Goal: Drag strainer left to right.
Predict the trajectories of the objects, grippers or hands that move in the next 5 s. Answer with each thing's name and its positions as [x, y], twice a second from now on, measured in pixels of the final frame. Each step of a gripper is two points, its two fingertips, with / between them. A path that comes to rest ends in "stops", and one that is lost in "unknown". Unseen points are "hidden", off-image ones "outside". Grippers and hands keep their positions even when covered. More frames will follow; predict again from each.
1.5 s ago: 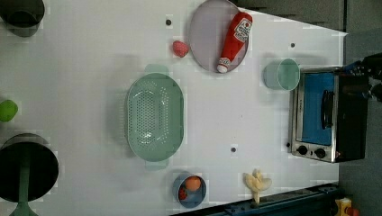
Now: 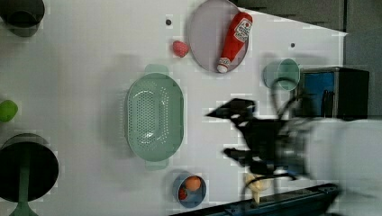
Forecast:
green oval strainer: [155, 117] [155, 117] [157, 117] [159, 117] [162, 116] [178, 117] [196, 117] [215, 117] [234, 117] [248, 117] [258, 118]
black robot gripper: [205, 116]/[221, 152] [168, 113]/[178, 146] [159, 110]/[166, 141] [161, 106]/[166, 136] [163, 103]/[165, 130] [178, 102]/[180, 129] [195, 103]/[198, 128] [213, 103]/[217, 127] [232, 103]/[236, 126] [245, 103]/[250, 126] [263, 105]/[268, 129]

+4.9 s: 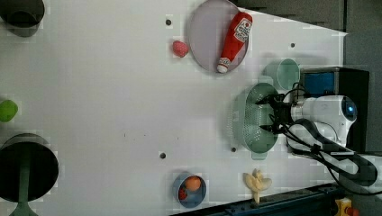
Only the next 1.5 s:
black robot gripper: [255, 103]/[260, 126] [288, 112]/[293, 137] [321, 120]/[327, 147] [339, 125]/[346, 153]

